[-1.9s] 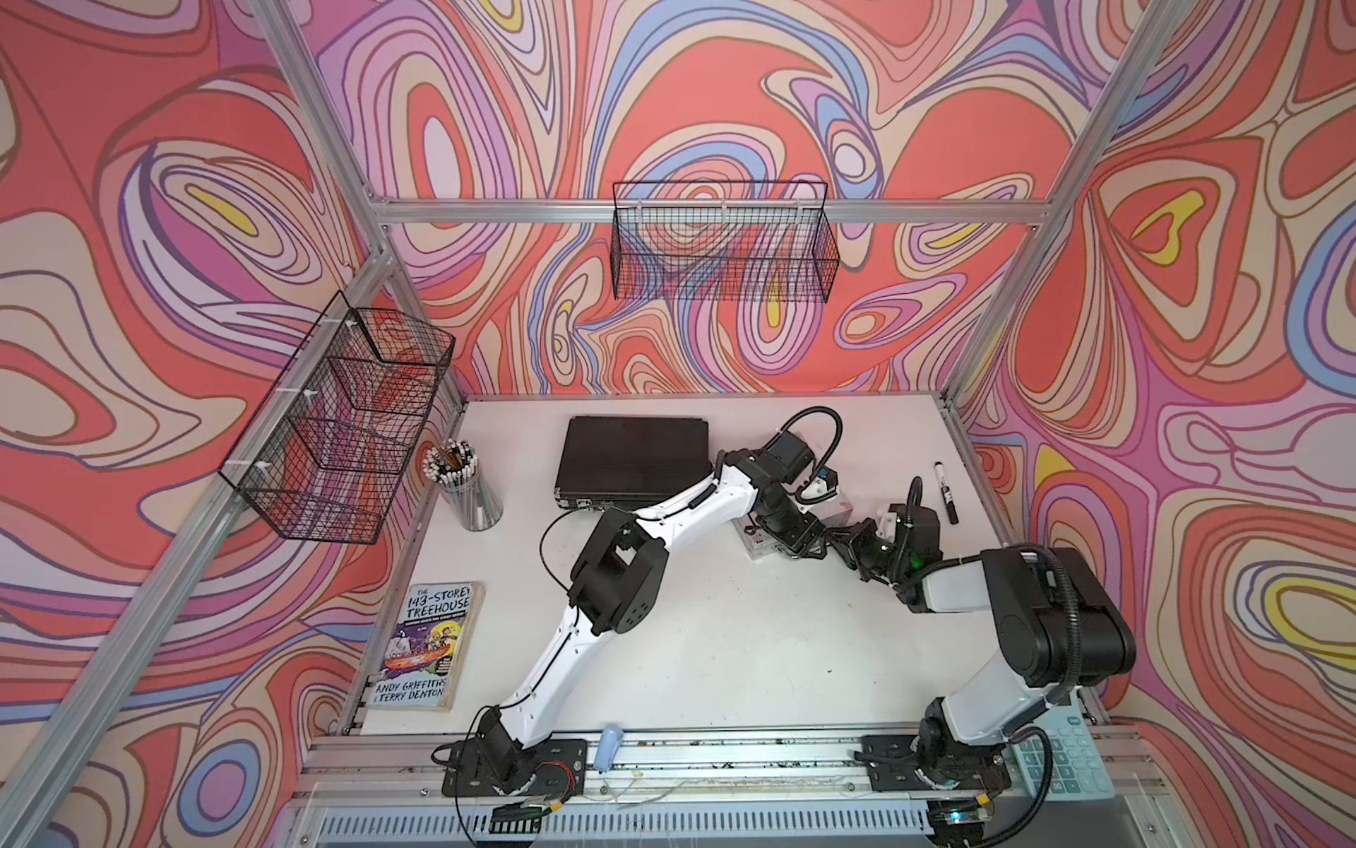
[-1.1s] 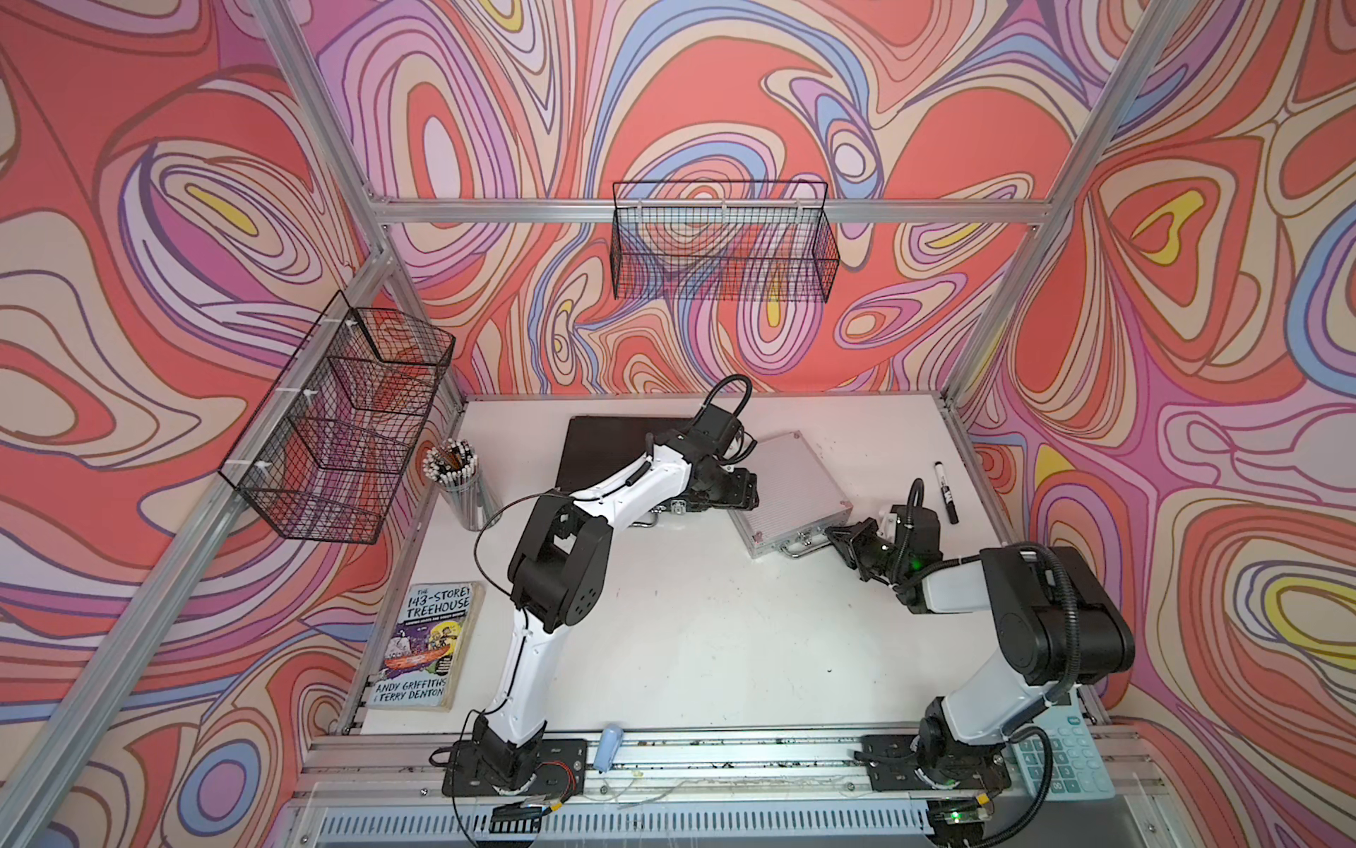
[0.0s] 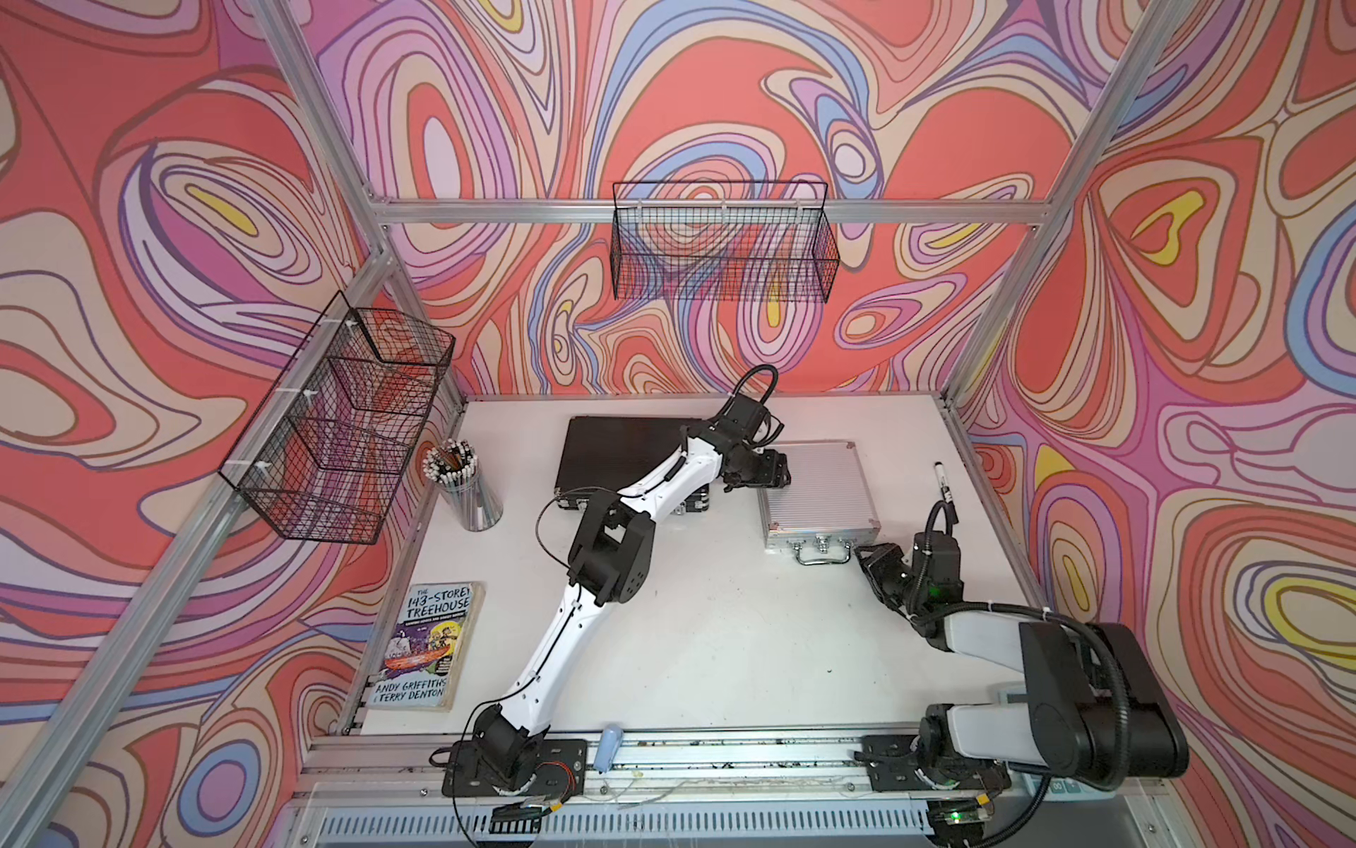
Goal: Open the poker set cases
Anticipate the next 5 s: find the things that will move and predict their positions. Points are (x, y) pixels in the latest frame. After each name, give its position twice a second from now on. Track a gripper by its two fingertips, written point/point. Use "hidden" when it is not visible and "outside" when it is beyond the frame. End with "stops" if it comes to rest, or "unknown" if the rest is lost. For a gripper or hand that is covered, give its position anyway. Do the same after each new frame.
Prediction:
robot's right gripper: (857, 550)/(866, 565) (849, 530)/(866, 548) (812, 539)/(830, 554) (812, 539)/(822, 546) (815, 540)/(826, 547) (813, 528)/(827, 536) (811, 529)/(828, 537) (809, 531)/(824, 538) (808, 536)/(822, 542) stops

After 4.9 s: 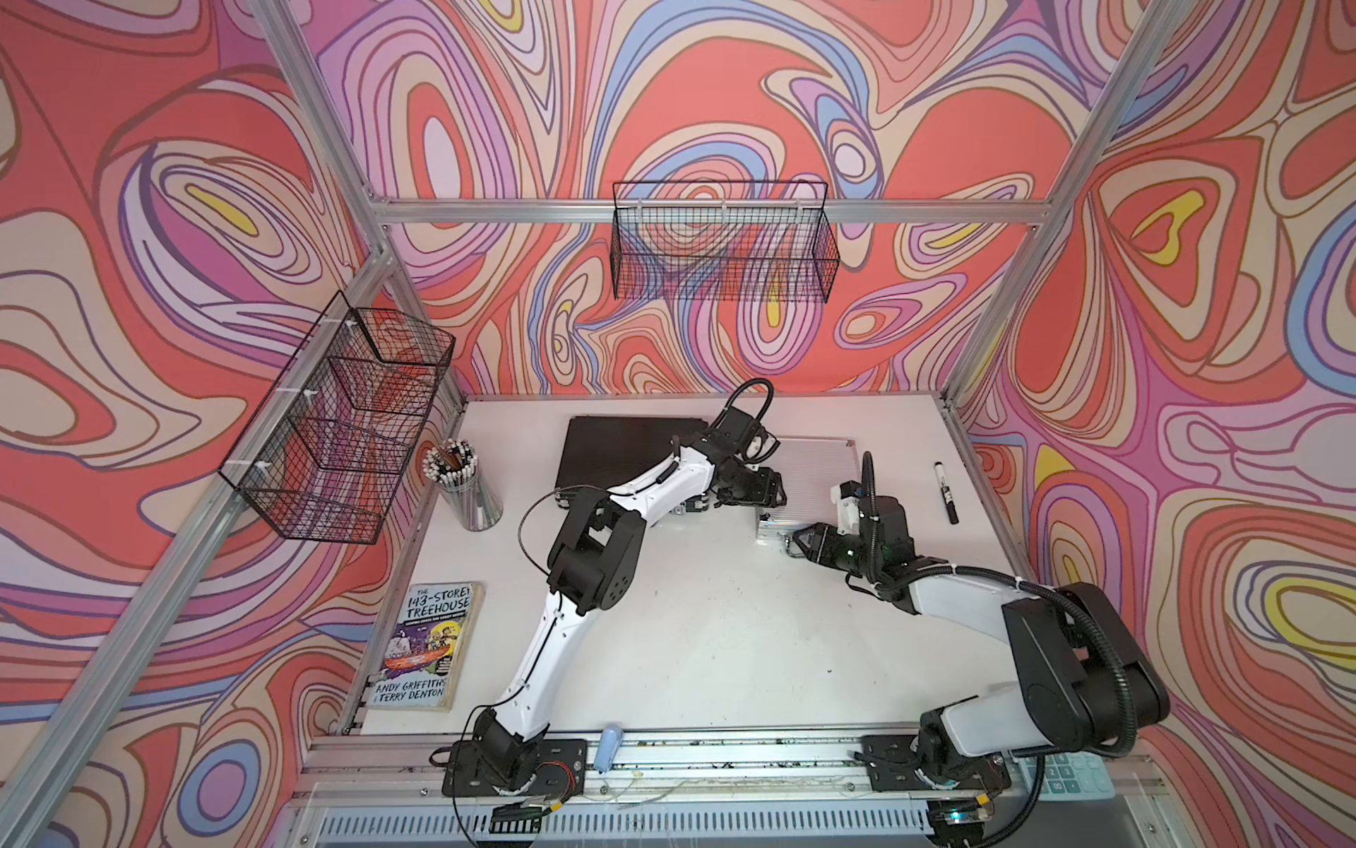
robot's right gripper: (794, 536)/(807, 540) (808, 532)/(829, 537) (806, 536)/(824, 539) (818, 538)/(826, 540) (825, 546)/(840, 552) (825, 528)/(850, 538) (879, 494)/(907, 515) (860, 501)/(884, 522) (854, 503)/(875, 523) (857, 496)/(877, 518) (865, 507)/(886, 531)

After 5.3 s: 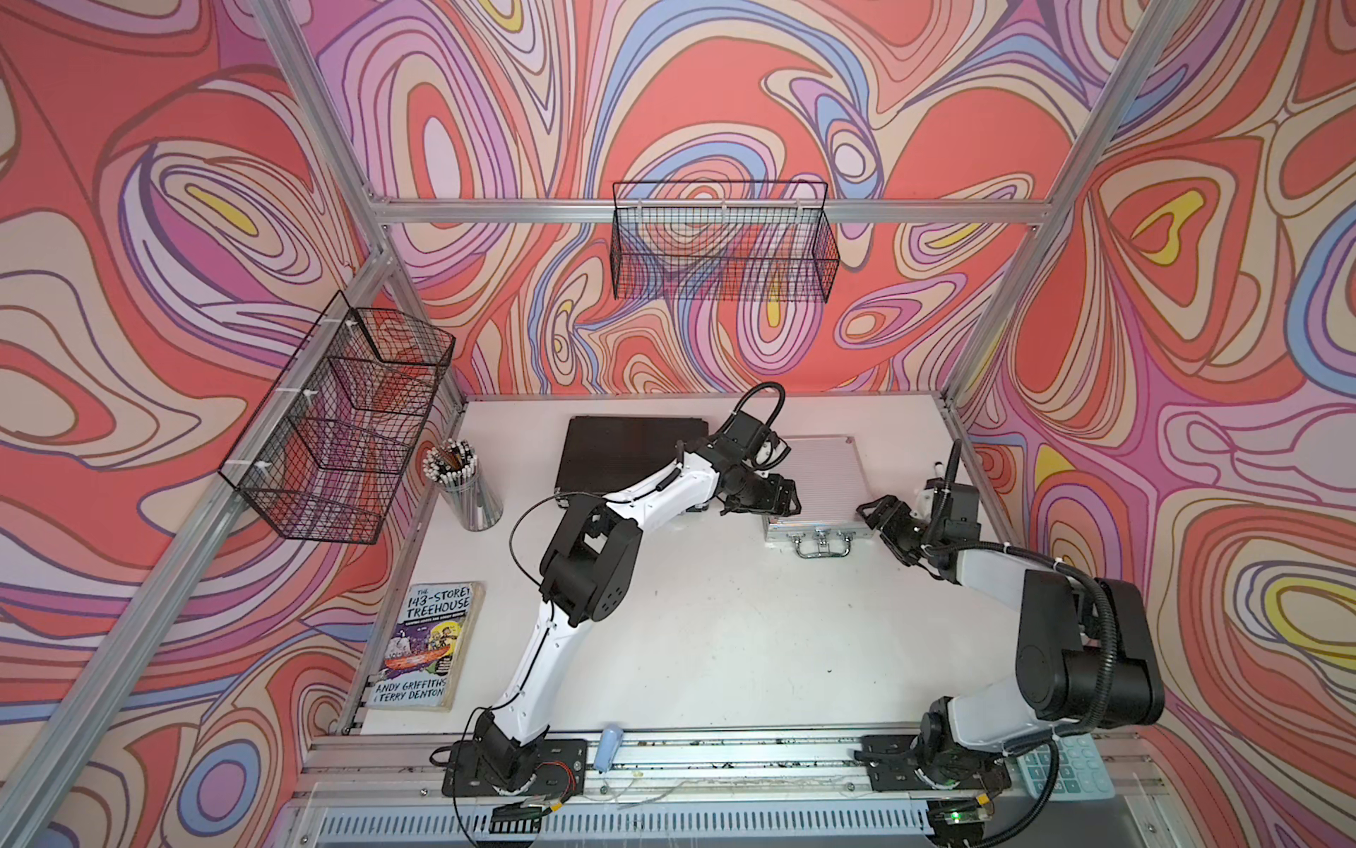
robot's left gripper: (766, 509)/(799, 511) (764, 512)/(798, 516) (763, 518)/(797, 524) (763, 516)/(798, 521) (763, 516)/(798, 520) (764, 514)/(799, 518) (764, 510)/(801, 514) (757, 470)/(800, 476) (738, 510)/(773, 515) (739, 520)/(772, 524) (735, 523)/(768, 527)
robot's right gripper: (859, 509)/(881, 533) (854, 505)/(874, 528) (854, 502)/(872, 525) (855, 497)/(871, 521) (857, 495)/(871, 521) (858, 494)/(872, 522) (860, 488)/(872, 516) (863, 470)/(874, 497) (871, 422)/(882, 448) (869, 382)/(879, 406) (866, 455)/(886, 480)

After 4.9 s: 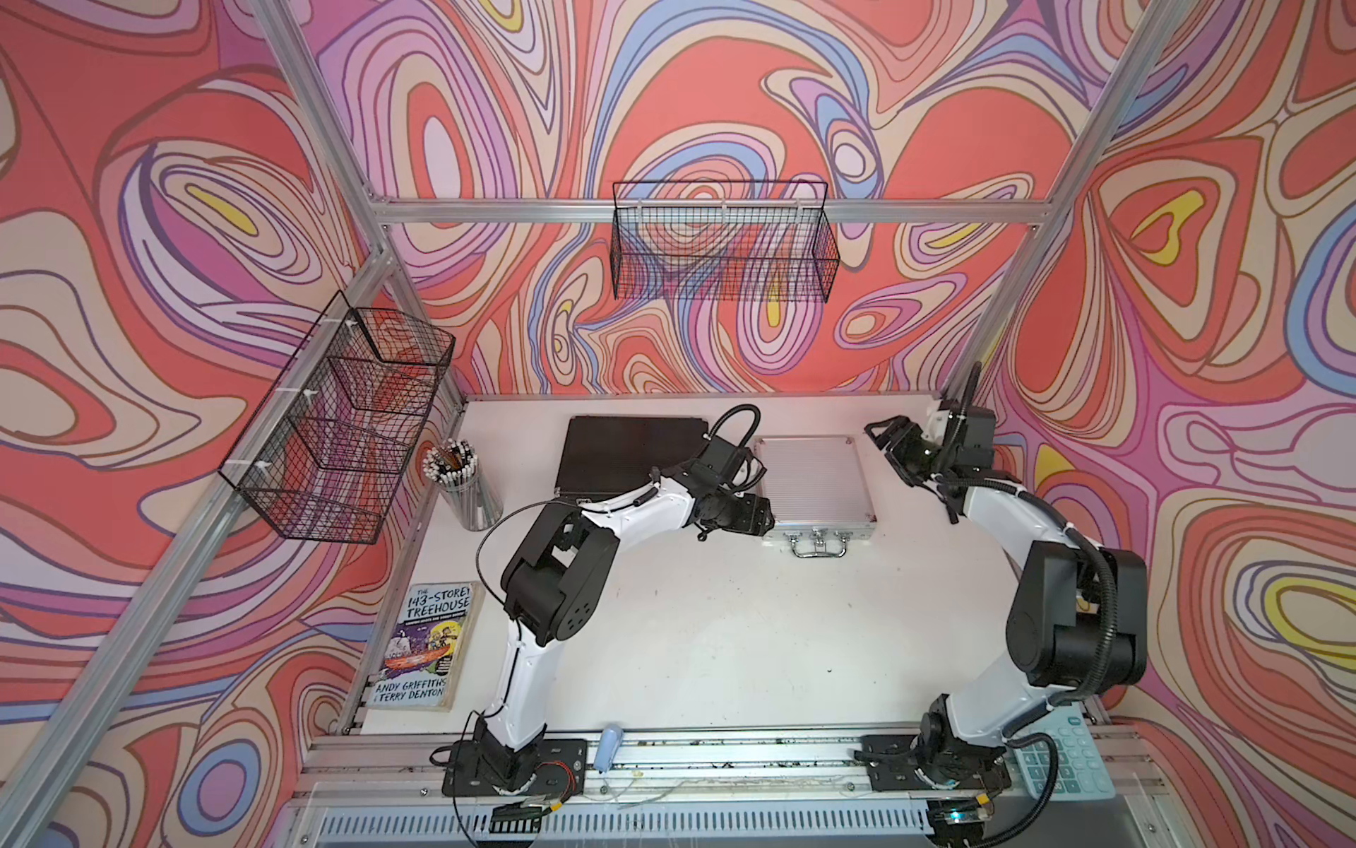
silver poker case: (816, 492) (816, 492) (815, 492) (811, 492) (811, 492) (811, 491) (809, 490) (810, 490) (811, 487) (811, 477) (811, 460)
robot's left gripper: (739, 520)/(772, 524) (730, 537)/(760, 542) (748, 525)/(777, 530) (761, 516)/(790, 520) (759, 512)/(793, 518) (756, 514)/(791, 521) (758, 511)/(794, 516) (760, 509)/(796, 514) (763, 502)/(802, 507) (752, 479)/(791, 485) (744, 511)/(780, 516)
robot's right gripper: (868, 427)/(886, 452) (862, 496)/(885, 522) (855, 496)/(873, 523) (854, 491)/(869, 518) (856, 507)/(876, 534) (843, 503)/(862, 529) (847, 494)/(866, 521) (850, 492)/(860, 523) (855, 465)/(862, 495) (860, 401)/(867, 429) (847, 373)/(855, 399)

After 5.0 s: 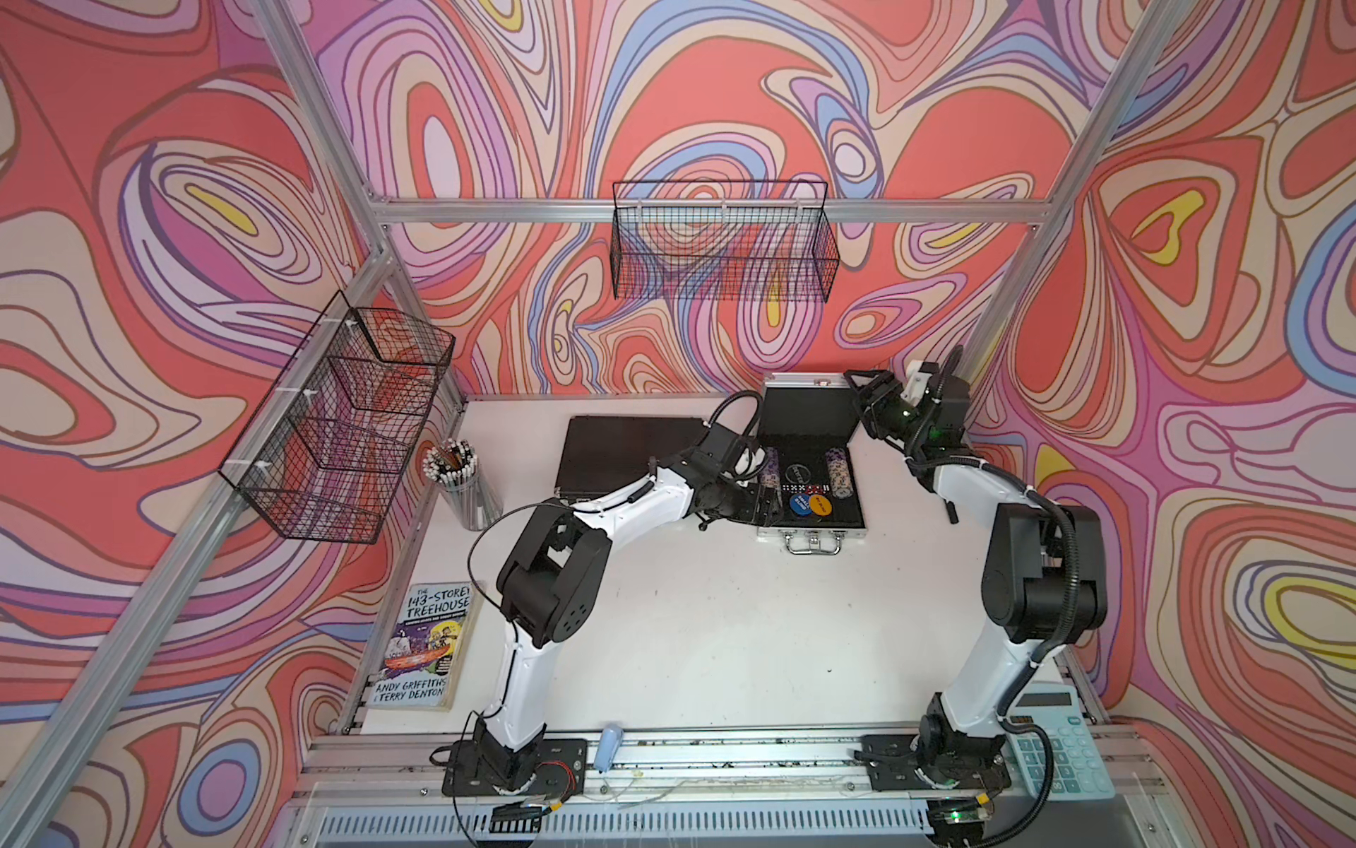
silver poker case: (811, 460) (811, 457) (811, 454) (813, 454) (814, 454) (814, 454) (814, 454) (815, 454) (828, 449) (847, 435) (876, 426)
robot's left gripper: (744, 511)/(780, 516) (744, 521)/(778, 525) (739, 526)/(774, 531) (739, 527)/(774, 532) (744, 525)/(774, 530) (752, 523)/(774, 526) (755, 522)/(774, 525) (762, 516)/(779, 519) (772, 508)/(786, 509) (795, 504)/(812, 505) (824, 527)/(848, 529)
robot's right gripper: (847, 373)/(855, 399) (841, 362)/(846, 387) (839, 357)/(842, 383) (844, 375)/(857, 400) (857, 416)/(883, 437) (864, 502)/(886, 512) (859, 510)/(877, 518) (858, 509)/(867, 513) (871, 509)/(874, 511) (891, 495)/(894, 496) (914, 490)/(917, 491)

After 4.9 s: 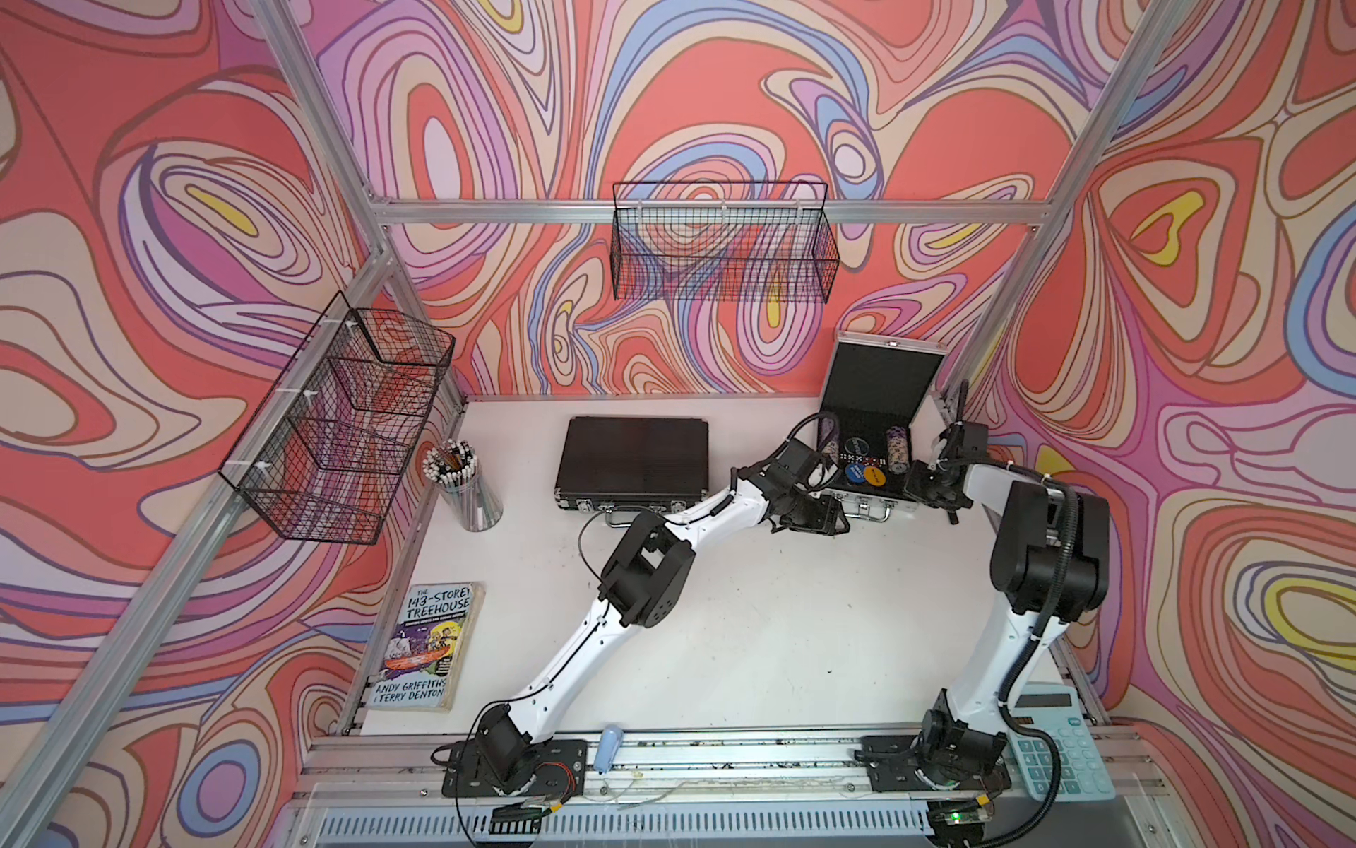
silver poker case: (875, 426) (879, 426) (878, 426) (875, 426) (875, 426) (855, 436) (833, 444) (836, 439) (846, 437) (860, 435) (864, 435)
robot's left gripper: (825, 526)/(847, 529) (805, 506)/(831, 507) (805, 480)/(832, 480) (801, 494)/(828, 493) (794, 478)/(823, 477) (762, 466)/(790, 464) (757, 482)/(785, 481) (781, 493)/(810, 494) (800, 495)/(828, 495) stops
robot's right gripper: (911, 489)/(913, 491) (915, 489)/(918, 490) (908, 490)/(913, 491) (901, 491)/(908, 492) (904, 492)/(916, 494) (890, 501)/(891, 501) (874, 505)/(874, 505) (877, 491)/(884, 491) (892, 489)/(904, 491) (909, 490)/(918, 492) (909, 491)/(924, 495)

